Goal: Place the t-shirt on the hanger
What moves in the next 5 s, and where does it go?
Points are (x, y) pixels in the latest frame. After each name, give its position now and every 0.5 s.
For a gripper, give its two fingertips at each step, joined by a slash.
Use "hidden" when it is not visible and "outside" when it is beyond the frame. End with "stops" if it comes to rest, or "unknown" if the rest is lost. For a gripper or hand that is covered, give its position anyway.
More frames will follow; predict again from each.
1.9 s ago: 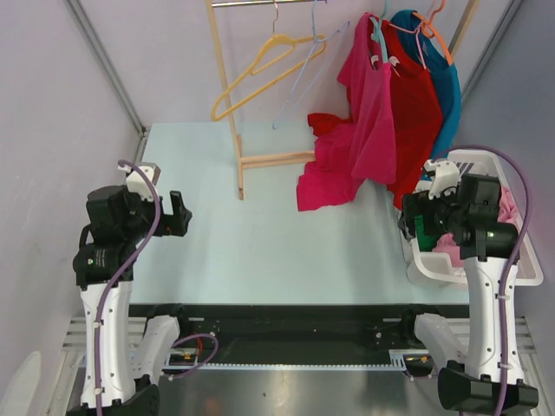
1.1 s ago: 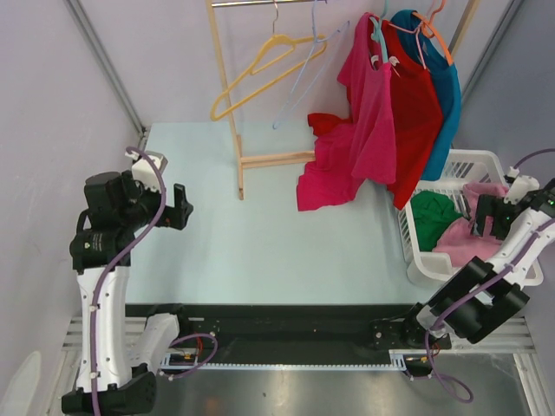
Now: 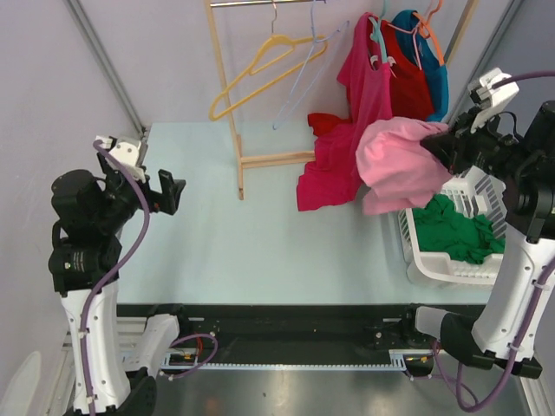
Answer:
light pink t-shirt: (401, 163) (328, 197) (306, 217) (306, 231) (297, 236) (282, 236) (280, 236) (280, 236) (289, 233) (298, 231) (304, 227)
robot's left gripper: (148, 167)/(184, 179) (160, 173)/(194, 192) (183, 205)/(206, 232) (240, 236)/(243, 267) (249, 239)/(250, 242) (224, 224)/(224, 224) (215, 234)/(215, 235) (194, 246)/(196, 255) (252, 232)/(253, 248) (258, 237)/(258, 237) (259, 240)/(258, 262)
robot's right gripper: (425, 138)/(426, 138) (338, 170)/(338, 170) (316, 199)/(323, 191) (323, 229)/(337, 222) (322, 264)/(337, 252) (320, 290)/(325, 268) (331, 263)/(331, 263) (351, 225)/(351, 225) (354, 218)/(354, 218) (360, 193)/(360, 193) (361, 176)/(361, 176)

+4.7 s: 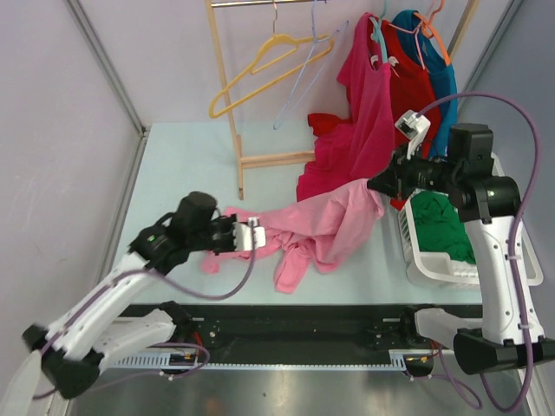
light pink t-shirt: (304, 228) (304, 226) (304, 224) (309, 220) (300, 206) (302, 204) (299, 213) (292, 231) (284, 249) (286, 248) (289, 248)
robot's left gripper: (247, 235)/(247, 235) (289, 256)/(285, 277) (323, 270)/(317, 284) (315, 255)/(315, 255) (257, 176)/(257, 176) (208, 138)/(208, 138) (218, 261)/(218, 261) (226, 251)/(226, 251) (228, 250)/(228, 250) (227, 251)/(227, 251) (232, 238)/(232, 238)
robot's right gripper: (366, 183)/(366, 183) (359, 175)/(359, 175) (363, 169)/(363, 169) (369, 165)/(369, 165) (387, 117)/(387, 117) (402, 84)/(402, 84) (364, 237)/(364, 237) (353, 240)/(354, 240) (329, 264)/(332, 241) (321, 275)/(321, 275) (334, 237)/(334, 237)

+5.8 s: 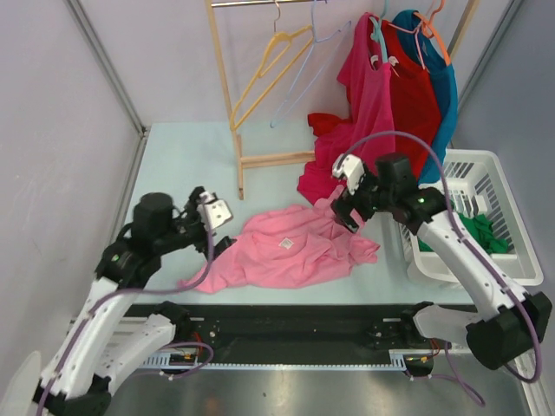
light blue wire hanger: (311, 62) (311, 62) (311, 62) (311, 54) (321, 45) (328, 44) (327, 53) (325, 70) (322, 138) (309, 228) (296, 257)
robot's left gripper: (220, 208)/(236, 239) (179, 175)/(211, 199) (164, 175)/(200, 194) (171, 180)/(204, 198) (174, 176)/(206, 195) (175, 174)/(207, 192) (178, 175)/(210, 194) (179, 175)/(210, 195) (195, 190)/(219, 218) (206, 215)/(223, 248) (250, 220)/(254, 253)
robot's right gripper: (335, 220)/(352, 195) (309, 103)/(335, 98) (289, 83)/(309, 87) (290, 78)/(290, 78) (296, 72)/(296, 72) (301, 73)/(301, 73) (311, 85)/(311, 85) (306, 90)/(306, 90) (312, 167)/(312, 167) (325, 258)/(325, 258) (315, 286)/(315, 286)

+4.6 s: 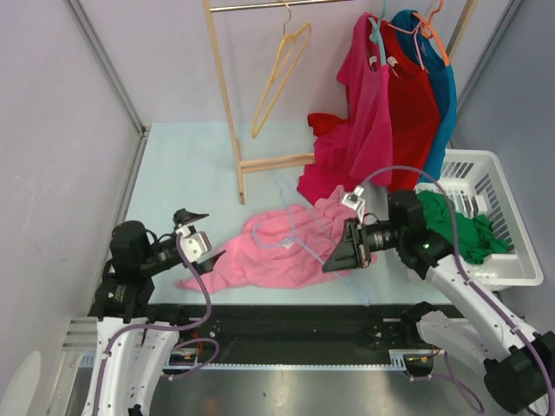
light blue wire hanger: (308, 237) (295, 259) (286, 265) (274, 271) (267, 261) (282, 244) (274, 240) (266, 244) (268, 246) (276, 248) (311, 240)
robot's left gripper: (210, 216)/(225, 249) (257, 220)/(261, 252) (283, 246)/(283, 246) (271, 256)/(271, 256) (269, 250)/(269, 250) (256, 224)/(263, 248) (254, 216)/(260, 243) (260, 231)/(260, 231) (264, 234)/(264, 234) (267, 236)/(267, 236) (240, 226)/(246, 243)
robot's right gripper: (322, 268)/(322, 268) (314, 285)/(314, 285) (319, 275)/(313, 274) (306, 251)/(301, 224) (298, 274)/(294, 254) (298, 248)/(298, 248) (290, 245)/(290, 245) (285, 248)/(285, 248) (284, 245)/(284, 237) (275, 240)/(275, 240) (318, 221)/(318, 221)

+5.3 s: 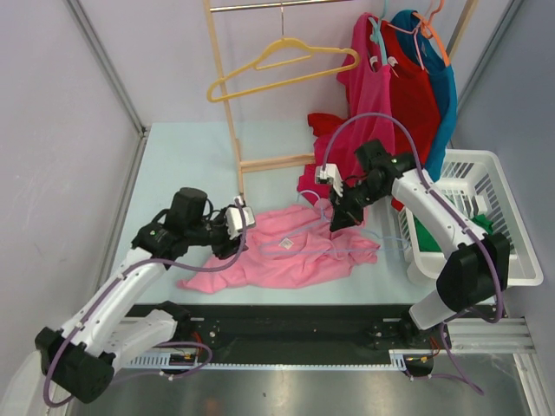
light blue wire hanger: (330, 236) (326, 235) (319, 234) (310, 235) (288, 236) (266, 239) (259, 242) (258, 244) (257, 246) (257, 247) (250, 240)
robot's left gripper: (243, 232)/(248, 248) (249, 230)/(251, 244) (250, 236)/(250, 239) (252, 235)/(252, 235) (252, 228)/(252, 228) (251, 228)/(251, 228) (242, 220)/(245, 239) (251, 231)/(251, 232) (251, 241)/(251, 241) (250, 241)/(250, 241) (235, 237)/(235, 237)
robot's right gripper: (330, 229)/(330, 229) (326, 226)/(326, 226) (319, 227)/(319, 227) (311, 226)/(311, 226) (289, 228)/(289, 228) (267, 232)/(267, 232) (260, 233)/(260, 233) (260, 236)/(260, 236) (289, 215)/(298, 204) (291, 240)/(300, 231) (315, 236)/(315, 236)

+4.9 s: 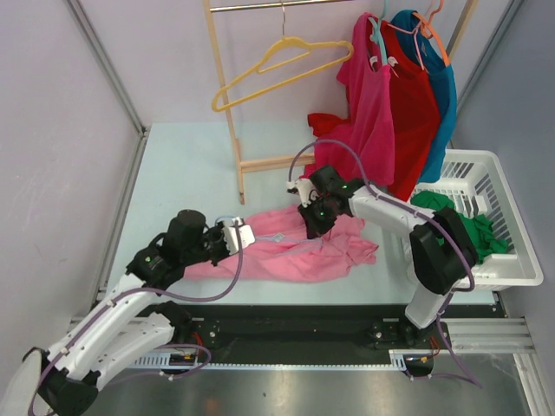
light pink t-shirt: (287, 245) (286, 243) (288, 241) (288, 240) (288, 240) (290, 239) (293, 233) (323, 199) (335, 169) (332, 149) (330, 139)
light blue wire hanger: (251, 243) (245, 232) (259, 231) (267, 225) (270, 225) (281, 227) (292, 207) (337, 163) (357, 121) (358, 86) (358, 69)
robot's left gripper: (239, 241)/(239, 241) (231, 232)/(231, 232) (251, 221)/(251, 221) (261, 218)/(261, 218) (264, 221)/(264, 221) (255, 221)/(256, 223) (240, 200)/(249, 221) (234, 166)/(252, 194) (234, 163)/(253, 191) (236, 169)/(254, 196) (237, 172)/(255, 199)
robot's right gripper: (310, 237)/(310, 237) (320, 233)/(320, 233) (318, 226)/(318, 225) (304, 215)/(310, 201) (283, 228)/(284, 219) (292, 223)/(292, 223) (307, 212)/(307, 212) (358, 152)/(358, 152) (376, 115)/(376, 115) (375, 82)/(375, 82) (368, 68)/(368, 68)

